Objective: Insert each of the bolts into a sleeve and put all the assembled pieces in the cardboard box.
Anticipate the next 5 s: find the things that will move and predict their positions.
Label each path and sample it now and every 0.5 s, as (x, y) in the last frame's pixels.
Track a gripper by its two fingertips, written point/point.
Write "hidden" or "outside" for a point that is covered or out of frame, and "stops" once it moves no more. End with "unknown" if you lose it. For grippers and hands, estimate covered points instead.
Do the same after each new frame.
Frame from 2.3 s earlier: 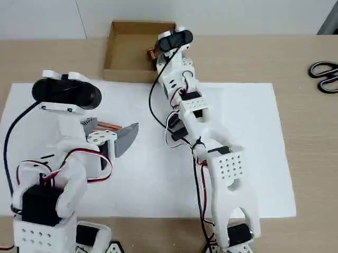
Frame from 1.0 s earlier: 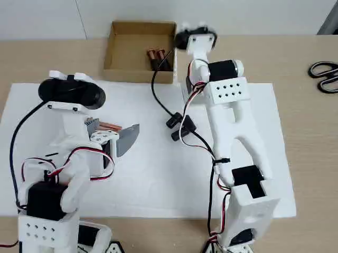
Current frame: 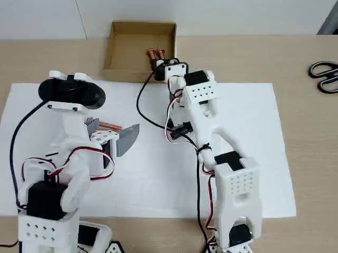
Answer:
copper bolt: (105, 125) (105, 125) (105, 125) (105, 125) (105, 125) (105, 125) (107, 124) (110, 122) (115, 120) (116, 117) (116, 117)
copper bolt: (100, 130) (100, 130) (100, 130) (100, 130) (100, 130) (98, 132) (96, 134) (93, 134) (90, 132) stops
copper bolt: hidden hidden hidden (92, 135) (92, 135) (90, 136) (87, 137) hidden (81, 141) stops
black sleeve: (189, 124) (194, 122) (201, 123) (208, 125) stops
left gripper: (98, 119)/(139, 124) (98, 119)/(139, 124) (91, 117)/(128, 119) (82, 115)/(116, 113) (83, 124)/(111, 118) (89, 128)/(114, 122) (95, 127)/(115, 121) (101, 123)/(114, 119) (109, 120)/(119, 118) (111, 116)/(122, 114) (111, 114)/(122, 113)
right gripper: (179, 121)/(194, 118) (186, 119)/(200, 117) (194, 121)/(207, 119) (201, 123)/(214, 121) stops

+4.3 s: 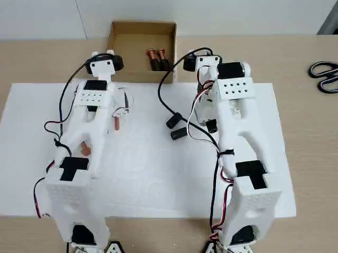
copper bolt: (116, 116) (116, 117) (117, 118) (116, 118) (112, 112) (115, 103) (128, 93) (154, 101) (166, 96) (155, 106) (168, 105)
black sleeve: (211, 125) (211, 125) (211, 126) (211, 126) (212, 122) hidden (238, 104) hidden hidden hidden hidden
left gripper: (111, 116)/(121, 114) (111, 115)/(122, 113) (111, 113)/(122, 112) (111, 111)/(121, 110) (106, 105)/(117, 104) (109, 94)/(121, 93) (122, 80)/(135, 80) (148, 85)/(162, 85) (160, 91)/(175, 90) (149, 104)/(162, 104) (163, 102)/(175, 102)
right gripper: (203, 123)/(216, 121) (203, 124)/(216, 122) (203, 124)/(216, 122) (203, 124)/(216, 122) (204, 120)/(217, 118) (217, 110)/(232, 108) (223, 109)/(243, 105) (209, 124)/(226, 120) (203, 137)/(218, 134) (193, 139)/(207, 135) (185, 143)/(199, 138)

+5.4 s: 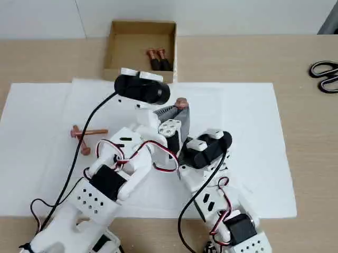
copper bolt: (181, 110) (182, 109) (182, 111) (183, 114) (184, 121) (185, 128) (188, 137) (194, 139) (194, 109) (174, 52) (163, 43)
black sleeve: (189, 147) (190, 147) (190, 147) (190, 147) (190, 147) (190, 147) (190, 147) (195, 145) (194, 116) (175, 58) (164, 49)
left gripper: (175, 107)/(187, 107) (176, 106)/(189, 106) (176, 108)/(189, 108) (177, 111)/(189, 111) (178, 118)/(190, 120) (179, 125)/(190, 128) (175, 126)/(194, 132) (139, 113)/(164, 120) (98, 114)/(125, 118) (90, 115)/(118, 119) (78, 117)/(106, 119)
right gripper: (183, 147)/(195, 140) (184, 147)/(196, 140) (184, 147)/(196, 140) (184, 147)/(196, 140) (184, 147)/(196, 140) (184, 147)/(196, 140) (184, 147)/(196, 140) (187, 142)/(201, 138) (187, 112)/(201, 108) (167, 54)/(181, 51) (157, 40)/(170, 38)

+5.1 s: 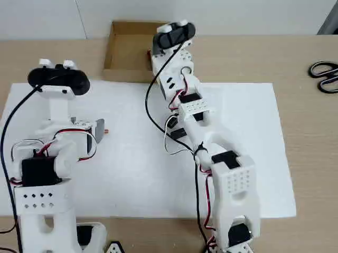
copper bolt: (161, 44) (159, 54) (137, 57) (128, 57) (123, 57) stops
black sleeve: (162, 50) (159, 60) (136, 63) (126, 63) (122, 62) stops
bolt with black sleeve: (154, 60) (148, 60) (127, 57) (119, 56) (115, 56) stops
left gripper: (76, 117)/(104, 119) (76, 117)/(104, 119) (76, 117)/(104, 119) (76, 119)/(104, 121) (76, 121)/(104, 123) (76, 121)/(104, 123) (76, 121)/(104, 123) (76, 121)/(104, 124) (76, 123)/(104, 125) stops
right gripper: (155, 40)/(168, 37) (154, 44)/(171, 40) (159, 33)/(178, 29) (166, 61)/(182, 61) (173, 100)/(185, 104) (173, 118)/(185, 124) (171, 132)/(184, 138) (170, 144)/(183, 150) (172, 147)/(185, 151) (180, 144)/(193, 149) (190, 142)/(202, 148)

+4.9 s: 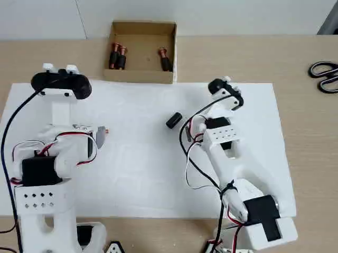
right gripper: (189, 141)/(201, 147) (195, 149)/(208, 154) (197, 142)/(210, 148) (192, 134)/(206, 139) (193, 130)/(206, 136) (194, 131)/(208, 136) (200, 136)/(214, 139) (205, 141)/(220, 141) stops

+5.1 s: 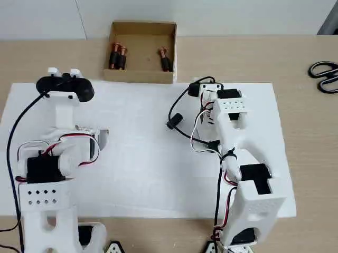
copper bolt: (90, 132) (90, 132) (90, 132) (90, 132) (90, 132) (90, 132) (92, 131) (93, 130) (97, 130) (105, 131) (113, 132)
left gripper: (78, 125)/(108, 130) (78, 126)/(108, 129) (81, 129)/(108, 124) (84, 135)/(96, 130) (85, 137)/(100, 126) (87, 137)/(106, 121) (90, 138)/(105, 125) (92, 138)/(105, 129) (96, 137)/(107, 132) (101, 134)/(112, 133) (107, 130)/(117, 135)

